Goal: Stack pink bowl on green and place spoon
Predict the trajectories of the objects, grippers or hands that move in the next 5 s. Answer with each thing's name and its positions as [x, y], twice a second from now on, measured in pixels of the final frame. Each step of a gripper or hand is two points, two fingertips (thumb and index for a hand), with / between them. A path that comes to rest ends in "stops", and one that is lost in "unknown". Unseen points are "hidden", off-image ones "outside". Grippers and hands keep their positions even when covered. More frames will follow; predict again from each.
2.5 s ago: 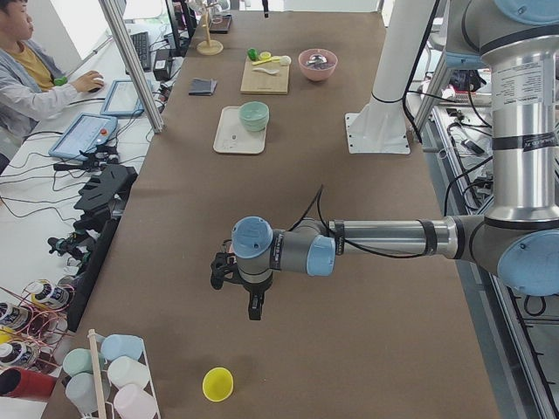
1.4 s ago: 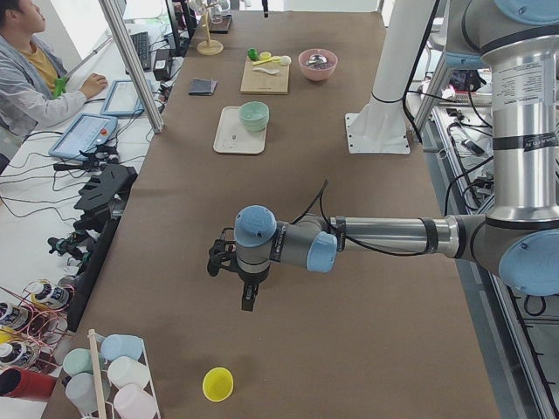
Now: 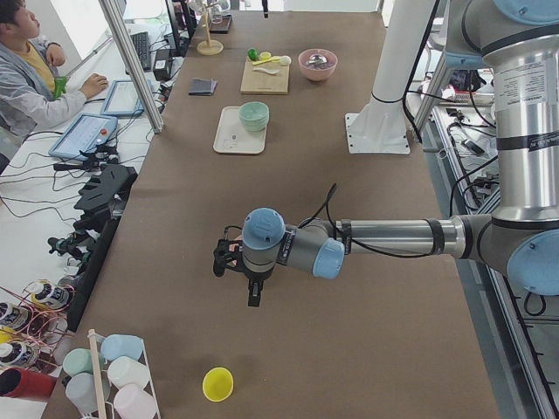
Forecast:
small pink bowl: hidden hidden hidden hidden [250, 256] [247, 254] [244, 242] [241, 187] [240, 141] [247, 117] [251, 101]
person's other hand: [50, 60]/[55, 63] [94, 49]/[101, 50] [133, 39]/[143, 38] [103, 38]/[111, 38] [76, 38]/[84, 38] outside outside outside outside outside outside
robot's left gripper: [254, 299]/[258, 268] [255, 300]/[259, 270] [249, 291]/[253, 261] [239, 277]/[242, 250] [235, 277]/[238, 253] [242, 274]/[244, 259] [244, 263]/[244, 262] [235, 218]/[235, 217] [244, 143]/[244, 142] [253, 116]/[253, 115] [255, 112]/[255, 111]
robot's right gripper: [268, 19]/[266, 11] [267, 20]/[266, 12] [262, 35]/[263, 28] [262, 55]/[263, 47] [263, 63]/[264, 54] [262, 64]/[263, 55] [261, 64]/[262, 56] [259, 66]/[260, 57] [261, 72]/[263, 63] [263, 75]/[265, 67] [264, 74]/[265, 71]

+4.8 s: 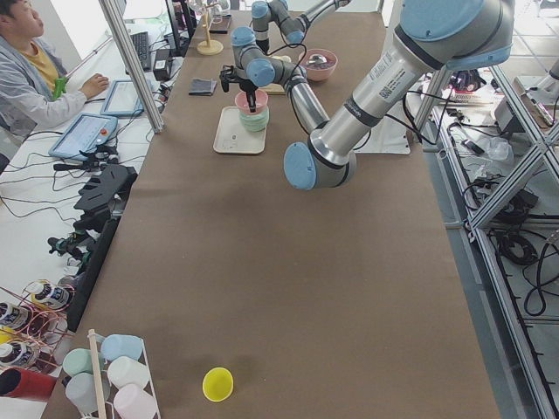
white spoon: hidden hidden hidden hidden hidden [246, 87] [246, 97] [247, 104] stops
robot's left gripper: [254, 112]/[253, 111] [255, 111]/[255, 110] [253, 111]/[253, 110] [251, 111]/[251, 109] [253, 136]/[253, 119] [259, 176]/[262, 156] [261, 186]/[263, 166] [258, 198]/[261, 178] [253, 235]/[260, 212] [248, 279]/[258, 253] [253, 300]/[263, 270]
robot's right gripper: [263, 75]/[265, 70] [264, 73]/[265, 72] [264, 73]/[265, 72] [263, 73]/[264, 71] [253, 75]/[254, 74] [245, 90]/[247, 89] [243, 99]/[245, 98] [242, 91]/[249, 86] [245, 56]/[250, 48] [255, 31]/[256, 23] [261, 25]/[261, 18]

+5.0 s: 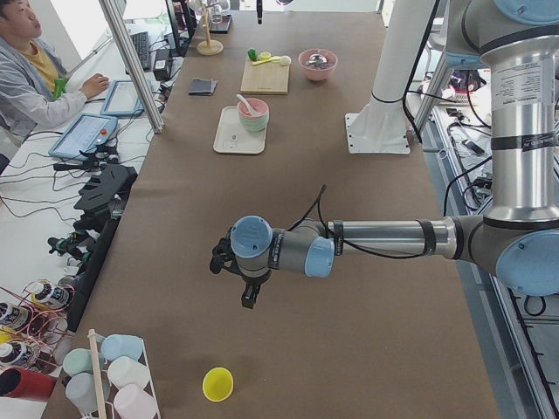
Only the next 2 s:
robot's left gripper: [253, 299]/[263, 270] [252, 302]/[262, 272] [250, 307]/[259, 276] [254, 314]/[262, 283] [253, 315]/[261, 284]

